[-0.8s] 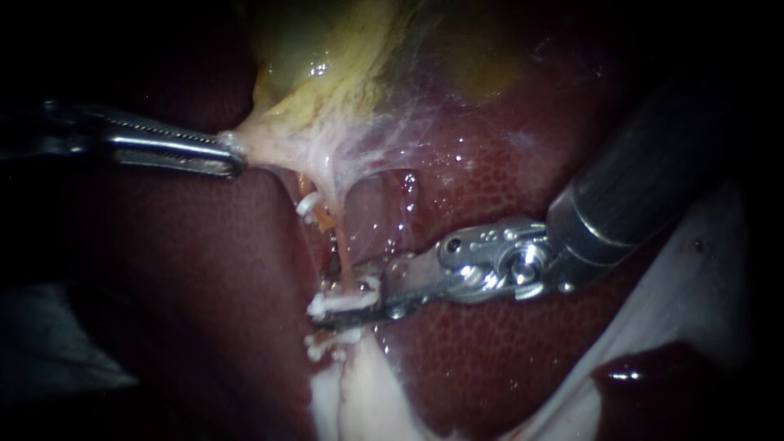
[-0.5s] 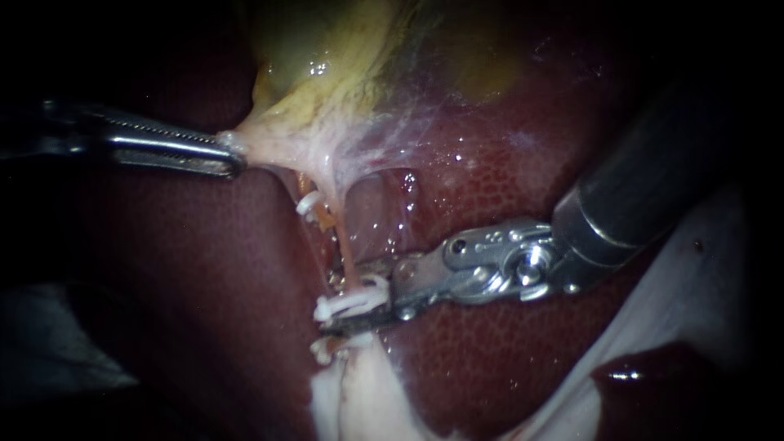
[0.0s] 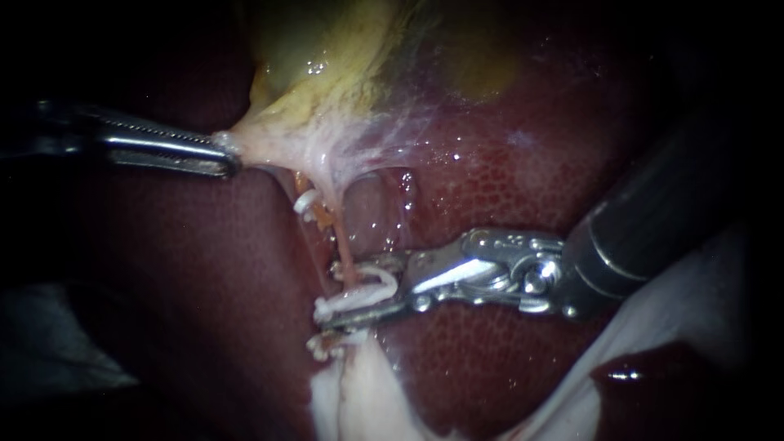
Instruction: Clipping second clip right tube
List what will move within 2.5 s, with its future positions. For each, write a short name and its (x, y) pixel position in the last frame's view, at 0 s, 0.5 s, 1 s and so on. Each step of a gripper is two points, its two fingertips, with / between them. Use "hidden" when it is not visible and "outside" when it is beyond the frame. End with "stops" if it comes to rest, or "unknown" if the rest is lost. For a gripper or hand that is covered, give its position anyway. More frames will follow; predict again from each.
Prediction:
white surgical clip: (358, 294) (341, 305) (327, 310) (320, 312) (314, 310) (310, 307)
thin pink tube: (345, 260) (331, 258) (324, 259) stops
right gripper: (332, 268)/(318, 326) (305, 288)/(303, 343) (286, 292)/(281, 349) (276, 300)/(272, 344) (269, 307)/(267, 334) (265, 310)/(266, 326)

